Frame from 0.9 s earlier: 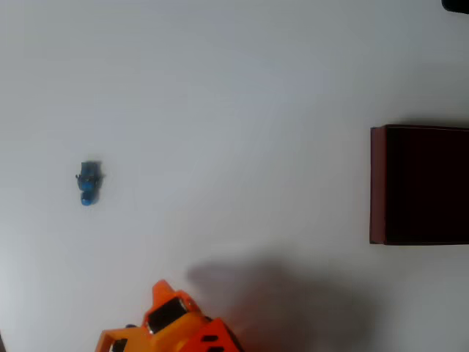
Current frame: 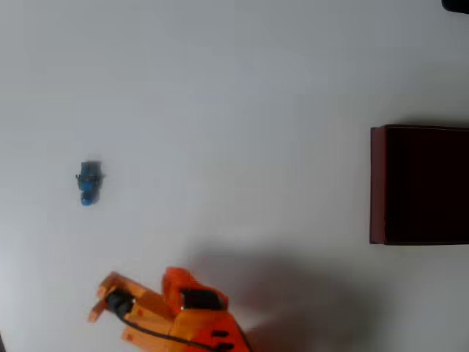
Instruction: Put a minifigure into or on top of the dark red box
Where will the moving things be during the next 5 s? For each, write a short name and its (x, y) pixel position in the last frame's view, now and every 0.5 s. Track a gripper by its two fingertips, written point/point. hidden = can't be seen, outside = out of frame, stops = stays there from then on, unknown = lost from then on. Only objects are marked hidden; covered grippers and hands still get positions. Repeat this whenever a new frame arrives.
gripper: (167, 276)/(168, 274) (143, 286)/(165, 276) (112, 272)/(140, 272) (88, 245)/(118, 249) (80, 224)/(109, 226) (72, 210)/(101, 210) (74, 198)/(102, 198) (72, 192)/(83, 192) (79, 197)/(85, 196) (266, 187)/(273, 184) (426, 204)/(432, 202)

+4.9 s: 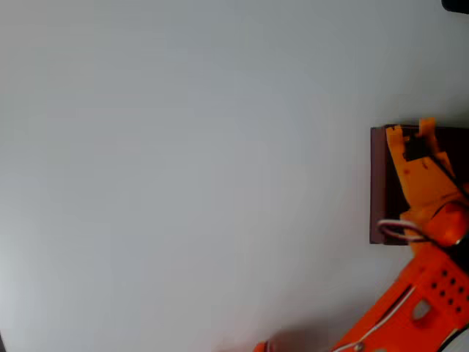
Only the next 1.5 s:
gripper: (420, 206)/(426, 204) (421, 202)/(434, 197) (259, 221)/(259, 220) (151, 290)/(151, 290)

